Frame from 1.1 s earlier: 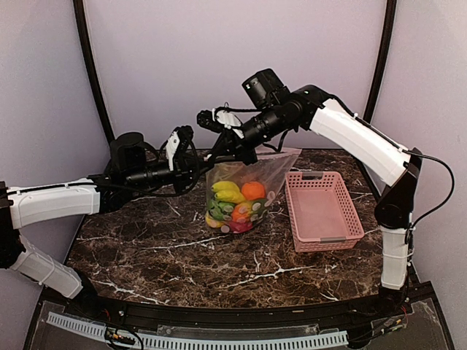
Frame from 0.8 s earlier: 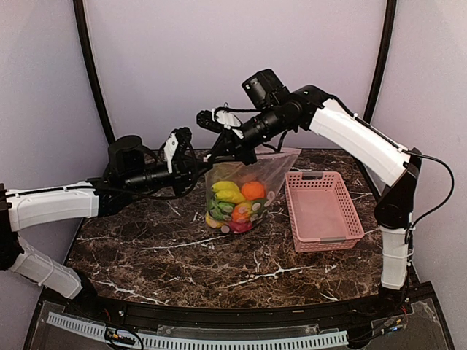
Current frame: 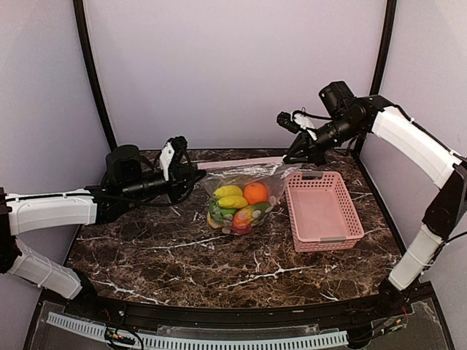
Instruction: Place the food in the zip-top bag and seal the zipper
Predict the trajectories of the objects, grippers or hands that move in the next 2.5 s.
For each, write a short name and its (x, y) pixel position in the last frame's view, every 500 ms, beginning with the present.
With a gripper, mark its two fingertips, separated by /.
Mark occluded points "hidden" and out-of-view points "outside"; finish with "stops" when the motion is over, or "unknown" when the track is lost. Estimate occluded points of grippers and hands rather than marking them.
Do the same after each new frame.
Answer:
small white zipper slider: (285, 157) (287, 160) (293, 162) stops
robot's left gripper: (203, 171)/(204, 171) (203, 174)/(203, 174) (203, 174)/(203, 175) (203, 174)/(203, 174) (196, 169)/(202, 177) (160, 127)/(182, 148)
robot's right gripper: (286, 161)/(287, 159) (289, 163)/(290, 162) (295, 165)/(295, 163) (297, 165)/(297, 164) (305, 163)/(307, 152) (323, 129)/(336, 116)

